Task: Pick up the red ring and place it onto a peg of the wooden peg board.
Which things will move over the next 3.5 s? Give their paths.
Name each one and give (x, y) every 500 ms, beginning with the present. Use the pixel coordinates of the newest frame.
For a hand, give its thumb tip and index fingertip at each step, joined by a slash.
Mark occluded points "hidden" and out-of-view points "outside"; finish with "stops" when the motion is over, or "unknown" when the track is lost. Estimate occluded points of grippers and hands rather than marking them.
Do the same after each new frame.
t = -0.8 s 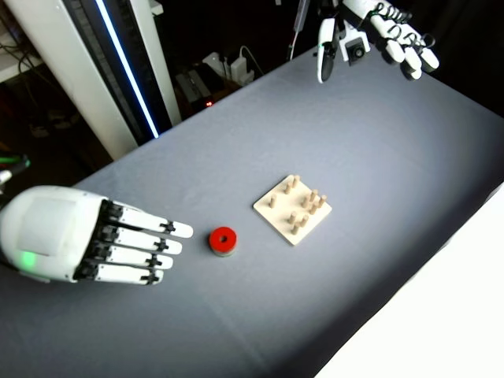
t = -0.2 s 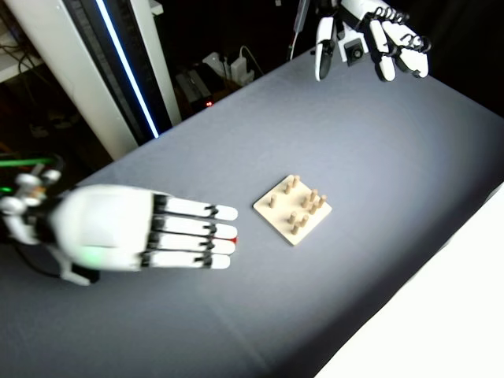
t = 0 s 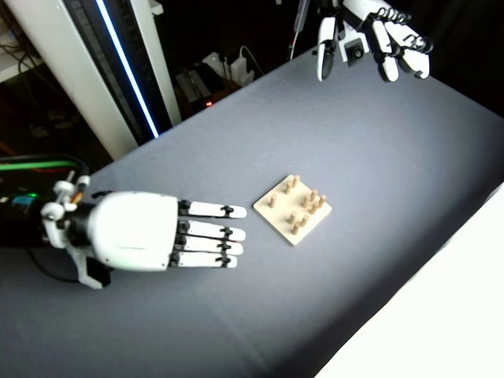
left robot hand: (197, 218)/(245, 213) (208, 232)/(252, 231) (213, 235)/(246, 235) (214, 236)/(236, 237) (224, 222)/(244, 222) (250, 197)/(270, 195) (271, 188)/(290, 185) (275, 191)/(295, 186)
right robot hand: (320, 80)/(392, 80) (313, 80)/(385, 86) (310, 77)/(387, 85) (308, 77)/(384, 87) (306, 78)/(380, 89) (313, 76)/(411, 70) (320, 74)/(428, 59) (322, 75)/(429, 58)

